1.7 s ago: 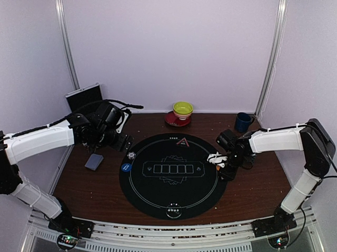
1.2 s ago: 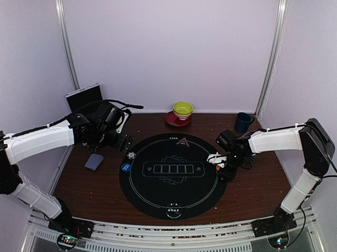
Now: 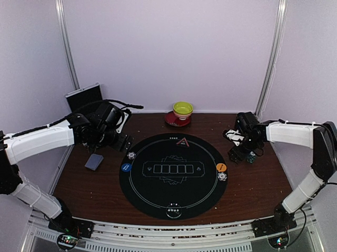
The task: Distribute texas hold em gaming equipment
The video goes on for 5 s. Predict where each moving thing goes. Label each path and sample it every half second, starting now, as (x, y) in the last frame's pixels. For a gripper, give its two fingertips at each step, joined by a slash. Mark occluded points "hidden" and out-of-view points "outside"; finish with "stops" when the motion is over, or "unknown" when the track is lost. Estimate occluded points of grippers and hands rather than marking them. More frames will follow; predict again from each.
white and blue poker chips: hidden (237, 154) (237, 154) (237, 154) (237, 154) (237, 154) (237, 154) (236, 151) (223, 150) (179, 165) (160, 192)
robot's left gripper: (112, 133)/(131, 143) (112, 133)/(131, 143) (111, 132)/(131, 143) (111, 133)/(131, 143) (111, 133)/(131, 143) (111, 133)/(131, 143) (111, 133)/(131, 143) (111, 133)/(131, 143) (111, 133)/(130, 144) (106, 129)/(125, 138) (101, 125)/(121, 133)
robot's right gripper: (230, 159)/(241, 149) (231, 155)/(243, 147) (232, 154)/(243, 147) (234, 153)/(244, 148) (234, 154)/(244, 150) (235, 155)/(243, 151) (236, 154)/(242, 151) (236, 150)/(242, 147) (218, 150)/(224, 145) (174, 167)/(177, 159) (159, 199)/(160, 190)

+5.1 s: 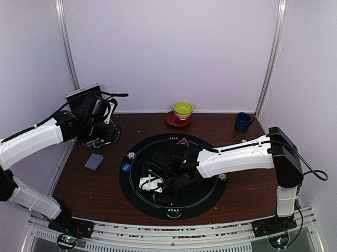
white and blue poker chips: (157, 198) (158, 207) (159, 211) stops
robot's left gripper: (100, 125)/(121, 132) (100, 124)/(121, 132) (100, 124)/(121, 132) (100, 124)/(121, 132) (100, 124)/(120, 132) (101, 125)/(122, 133) (105, 129)/(125, 136) (104, 141)/(123, 149) (102, 138)/(122, 145) stops
robot's right gripper: (158, 203)/(158, 193) (159, 212)/(159, 203) (160, 217)/(159, 208) (161, 222)/(159, 204) (160, 184)/(165, 158) (209, 127)/(224, 115) (244, 141)/(261, 135) (248, 145)/(262, 140) (247, 151)/(259, 147) (247, 152)/(258, 148) (247, 153)/(257, 150)

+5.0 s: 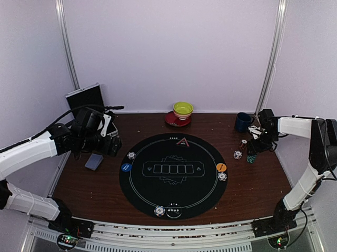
green poker chips: (252, 155) (252, 155) (252, 155) (252, 154) (240, 149) (186, 145) (156, 159) (153, 165) stops
robot's left gripper: (101, 138)/(121, 145) (101, 137)/(121, 145) (101, 137)/(121, 145) (101, 137)/(120, 145) (101, 138)/(120, 145) (93, 137)/(113, 143) (88, 134)/(109, 139) (90, 133)/(110, 138) (90, 133)/(110, 138) (106, 136)/(124, 142) (140, 146)/(154, 156)
robot's right gripper: (247, 153)/(257, 150) (248, 155)/(257, 151) (249, 155)/(255, 153) (249, 155)/(255, 152) (241, 150)/(247, 147) (185, 142)/(190, 136) (153, 164)/(157, 157) (153, 170)/(157, 163) (152, 174)/(158, 160) (176, 151)/(186, 134) (209, 142)/(221, 130)

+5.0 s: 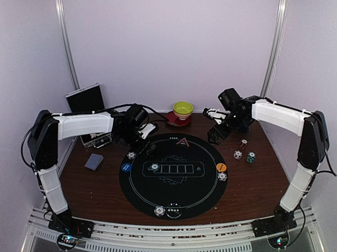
green poker chips: (154, 167) (154, 167) (154, 167) (154, 167) (154, 167) (154, 167) (154, 167) (154, 163) (151, 152) (143, 146) (140, 147)
robot's left gripper: (140, 147)/(155, 157) (146, 156)/(159, 166) (150, 160)/(161, 169) (150, 162)/(159, 171) (150, 163)/(159, 171) (152, 165)/(158, 171) (153, 165)/(158, 171) (151, 163)/(156, 168) (148, 151)/(153, 155) (140, 144)/(145, 147) (138, 145)/(143, 149)
robot's right gripper: (209, 142)/(221, 130) (210, 140)/(223, 128) (211, 138)/(224, 126) (211, 138)/(224, 126) (211, 138)/(224, 126) (211, 138)/(224, 126) (211, 138)/(225, 126) stops

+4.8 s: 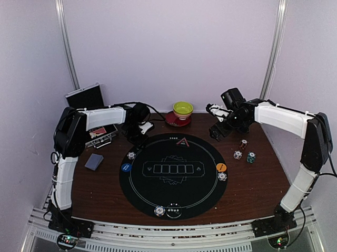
robot's left gripper: (138, 145)/(143, 149) (136, 144)/(142, 148) (135, 147)/(141, 150) (134, 148)/(140, 152) (131, 145)/(142, 153) (134, 129)/(149, 139) (140, 145)/(156, 158) (130, 146)/(148, 158) stops
robot's right gripper: (211, 136)/(225, 124) (211, 136)/(225, 124) (212, 136)/(225, 124) (212, 136)/(225, 124) (212, 136)/(225, 124) (213, 135)/(227, 123) (225, 131)/(239, 121) (243, 150)/(258, 143) (246, 152)/(260, 146) (247, 154)/(258, 149) (248, 155)/(257, 151)

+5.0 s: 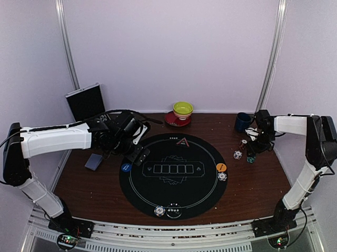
green poker chips: (251, 156) (251, 156) (251, 156) (251, 153) (242, 148) (222, 146) (220, 167) (220, 182) (220, 184) stops
robot's right gripper: (248, 155)/(257, 151) (247, 156)/(256, 152) (248, 157)/(255, 154) (249, 156)/(255, 153) (244, 149)/(250, 146) (219, 146)/(224, 141) (214, 174)/(218, 167) (218, 185)/(221, 177) (219, 187)/(221, 179) stops

